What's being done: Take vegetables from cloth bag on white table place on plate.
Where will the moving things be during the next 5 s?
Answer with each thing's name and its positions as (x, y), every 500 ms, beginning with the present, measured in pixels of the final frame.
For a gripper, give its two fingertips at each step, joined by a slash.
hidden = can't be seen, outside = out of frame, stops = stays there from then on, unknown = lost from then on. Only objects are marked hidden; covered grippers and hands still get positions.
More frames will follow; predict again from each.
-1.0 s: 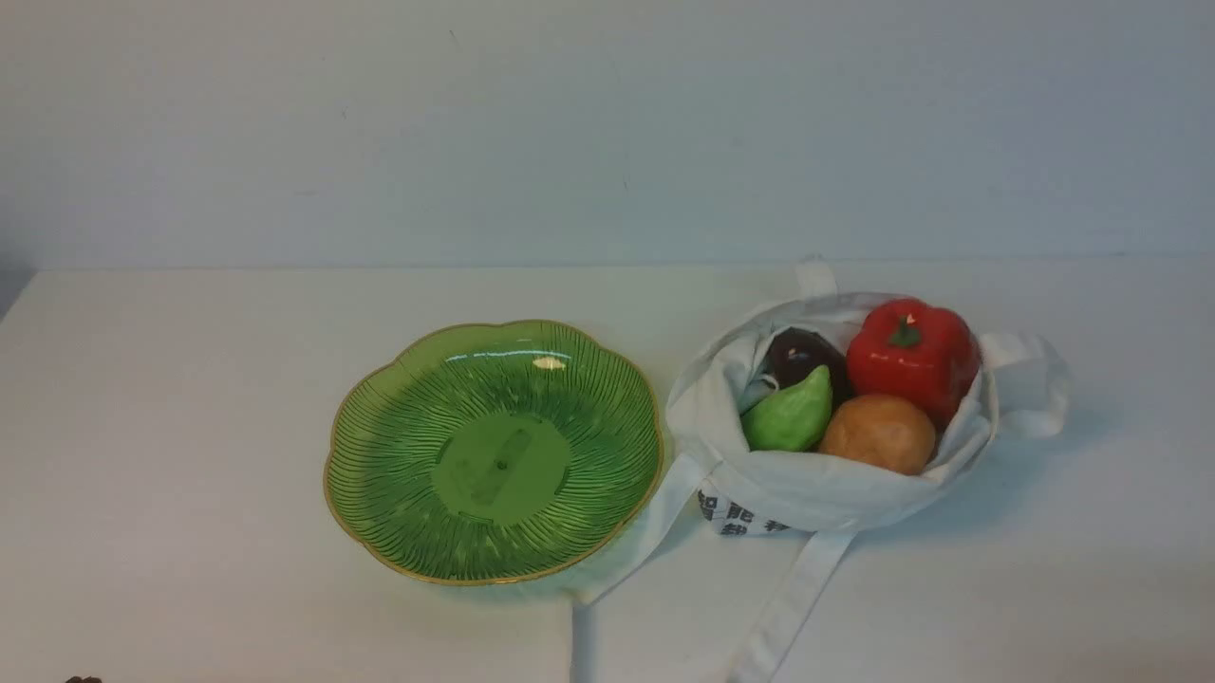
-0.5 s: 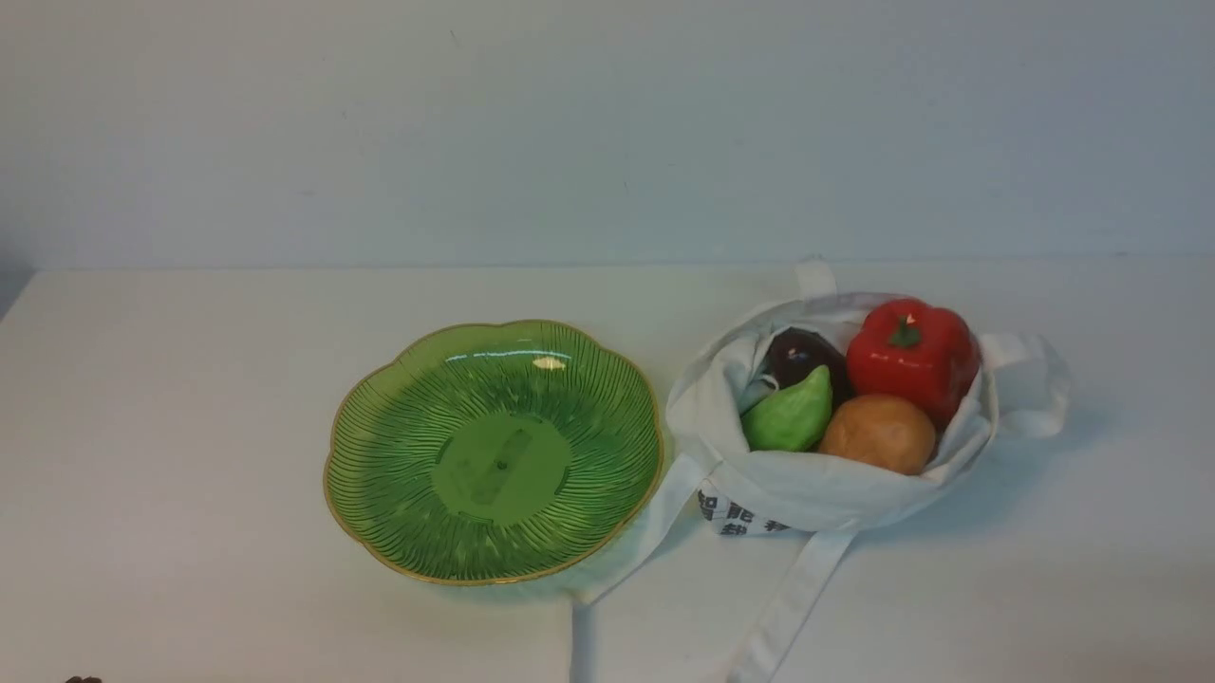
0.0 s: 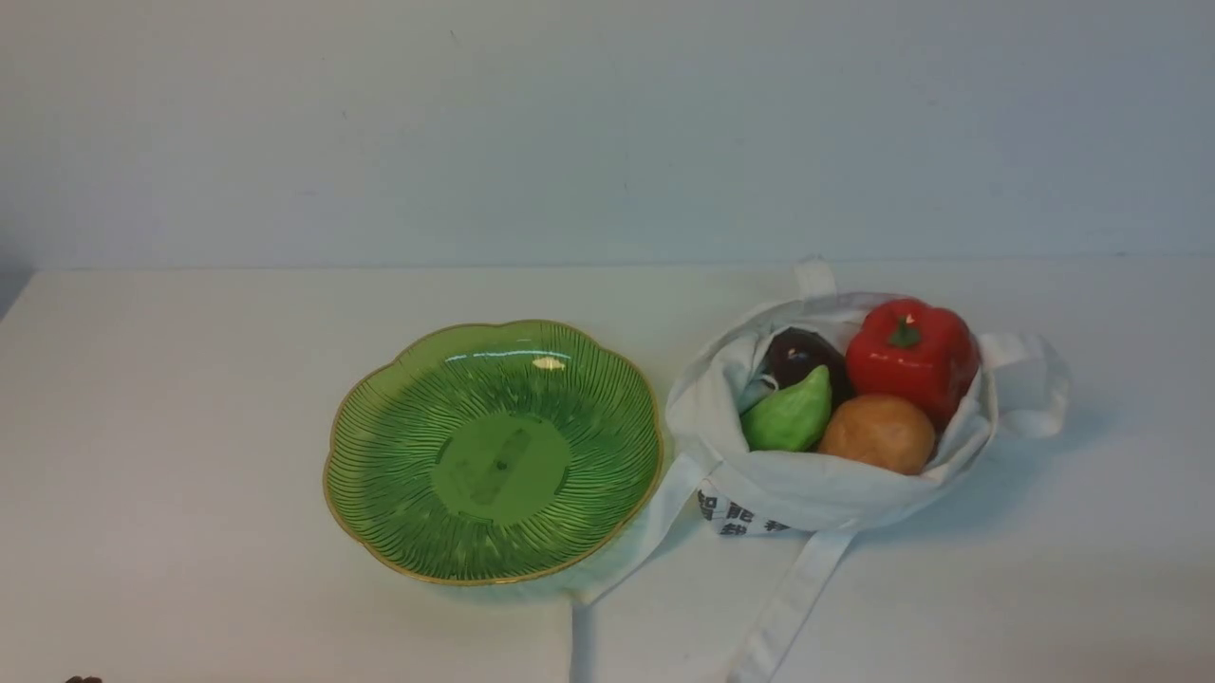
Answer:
red bell pepper: (913, 362) (913, 362) (913, 362) (913, 362) (913, 362) (915, 367) (915, 377) (831, 332) (720, 325) (597, 397) (475, 469)
robot's right gripper: outside outside outside (1022, 273)/(1023, 273) (933, 293)/(939, 291) (874, 317)/(920, 298) (892, 335)/(901, 330) (909, 274)/(914, 272) (594, 313)/(598, 310) (442, 421)/(449, 416) (472, 330)/(521, 295)

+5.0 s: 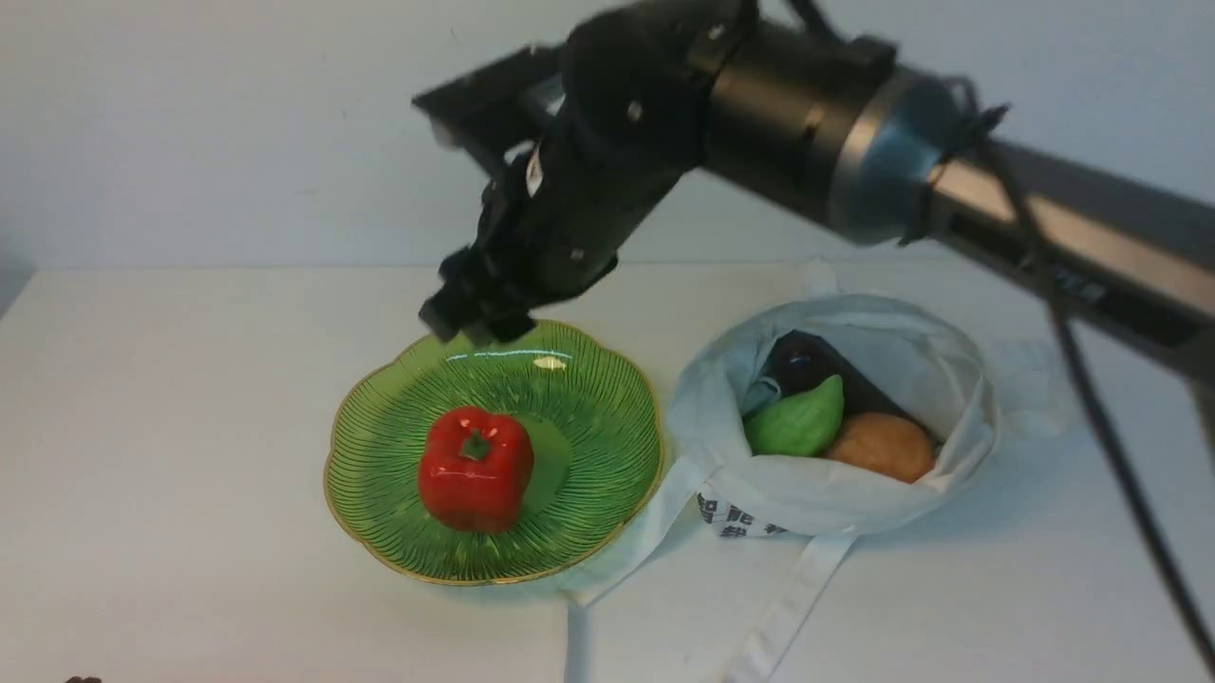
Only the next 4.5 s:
robot's right gripper: (472, 330)/(521, 295) outside outside outside outside outside outside stops

